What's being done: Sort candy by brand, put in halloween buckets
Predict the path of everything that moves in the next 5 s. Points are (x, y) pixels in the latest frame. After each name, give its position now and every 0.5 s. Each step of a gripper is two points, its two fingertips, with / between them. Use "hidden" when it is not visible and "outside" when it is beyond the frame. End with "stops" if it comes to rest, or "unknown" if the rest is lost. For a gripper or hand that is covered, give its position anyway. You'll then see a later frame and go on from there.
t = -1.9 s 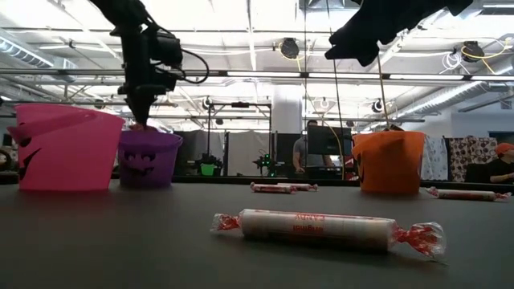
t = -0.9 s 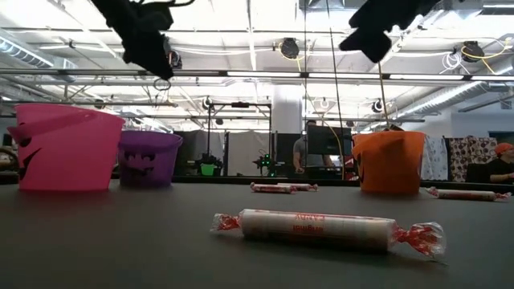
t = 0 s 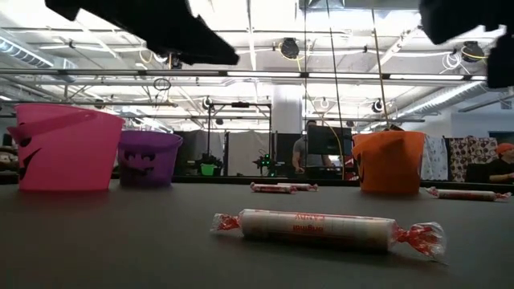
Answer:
orange wrapped candy: hidden hidden hidden hidden hidden (379, 60) (296, 69) (293, 74) (292, 77) stops
left gripper: (238, 63)/(237, 56) (251, 69)/(251, 64) (252, 69)/(251, 64) (253, 68)/(252, 64) (251, 63)/(252, 57) (258, 36)/(249, 22) (266, 59)/(266, 45) (269, 65)/(272, 50) (272, 68)/(274, 49) (273, 70)/(275, 55) (274, 69)/(274, 62)
right gripper: (490, 85)/(502, 87) outside outside outside outside (408, 77)/(404, 72) (319, 87)/(315, 81) (315, 92)/(311, 86) (314, 93)/(311, 87) stops

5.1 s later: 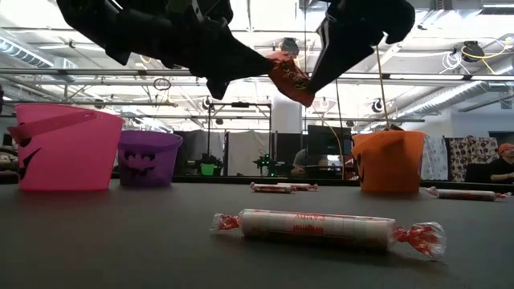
orange wrapped candy: (290, 79) (238, 89) (186, 100) (162, 112) (159, 115) (154, 130) hidden hidden hidden hidden hidden
left gripper: (274, 68)/(274, 63) (226, 80)/(225, 76) (178, 92)/(177, 89) (157, 104)/(155, 101) (154, 108)/(153, 105) (151, 128)/(149, 124) (153, 120)/(161, 118) (224, 83)/(229, 75) (230, 77)/(237, 70) outside outside
right gripper: (311, 93)/(307, 88) (310, 99)/(305, 92) (310, 106)/(303, 95) (309, 107)/(303, 97) (312, 98)/(308, 93) (316, 95)/(314, 92) (324, 110)/(320, 105) (320, 101)/(316, 96) (324, 109)/(320, 104) (328, 90)/(334, 76) (333, 65)/(349, 39)

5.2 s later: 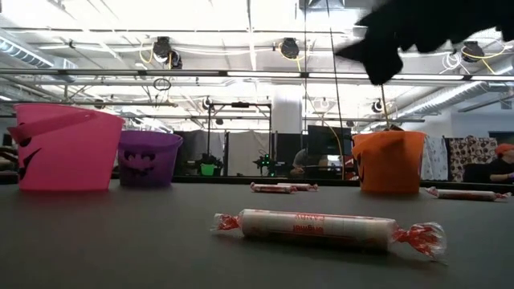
orange wrapped candy: hidden hidden hidden hidden (64, 9) (138, 60) (150, 108) hidden hidden hidden hidden
left gripper: outside outside outside outside outside (164, 71)/(161, 68) (159, 109)/(157, 106) (168, 109)/(168, 105) (182, 98)/(184, 91) (193, 88)/(196, 80) outside
right gripper: (335, 55)/(355, 24) (323, 31)/(336, 12) (312, 8)/(317, 0) (312, 5)/(318, 0) (310, 0)/(317, 0) (306, 0)/(315, 0) (304, 0)/(314, 0) (307, 0)/(317, 0) (311, 0)/(322, 0) (315, 0)/(325, 0) outside

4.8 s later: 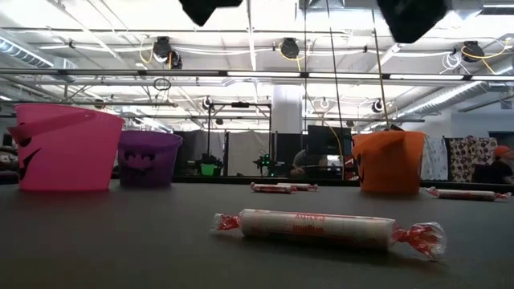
Smarties candy roll: (325, 230) (325, 230) (325, 230) (325, 230) (254, 178) (148, 101) (84, 61) hidden hidden hidden hidden
left gripper: outside (294, 72)/(304, 59) (295, 181)/(317, 163) (292, 227)/(309, 210) (230, 185)/(240, 172) (138, 103)/(143, 97) (80, 61)/(83, 59) (85, 66)/(91, 62) (150, 87)/(154, 84) (212, 132)/(216, 129) (275, 177)/(278, 174)

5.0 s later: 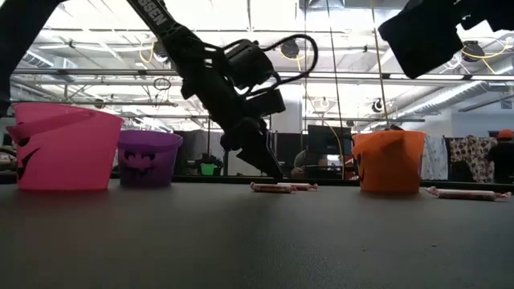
Smarties candy roll: (273, 189) (272, 189) (261, 189) (258, 189) (258, 189) (258, 189) (237, 175) (177, 133) (120, 73) (99, 90) (88, 104)
left gripper: (279, 180)/(282, 177) (272, 191)/(276, 187) (248, 170)/(252, 168) (224, 121)/(227, 119) (242, 158)/(247, 154) (247, 194)/(252, 191) (227, 179)/(231, 176) (169, 132)/(173, 130) (108, 73)/(113, 71) (89, 90)/(95, 88) (97, 95)/(103, 93)
right gripper: (381, 35)/(378, 29) (368, 45)/(365, 37) (365, 48)/(361, 40) (360, 46)/(356, 37) (361, 51)/(357, 42) (360, 63)/(356, 55) (361, 65)/(356, 57) (368, 66)/(363, 58) (372, 59)/(367, 52) (406, 66)/(411, 65) (466, 60)/(492, 70)

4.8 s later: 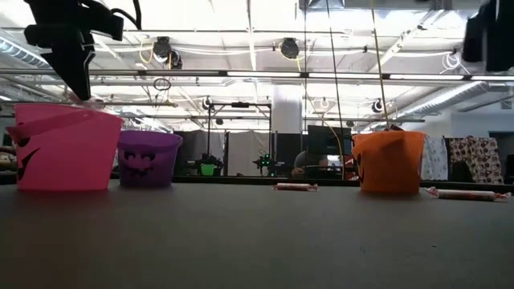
Smarties candy roll: hidden hidden hidden hidden hidden hidden hidden (414, 22) (399, 25) (397, 27) (233, 34)
left gripper: (83, 101)/(90, 99) (124, 83)/(128, 81) outside outside outside outside (329, 1)/(316, 0) (369, 4)/(351, 0) (384, 10)/(369, 0) (377, 12)/(371, 0) (257, 26)/(255, 14)
right gripper: (466, 60)/(492, 70) outside outside outside outside outside (470, 34)/(465, 29) (433, 22)/(423, 36) (404, 24)/(394, 45) (394, 20)/(375, 53) (389, 55)/(386, 74)

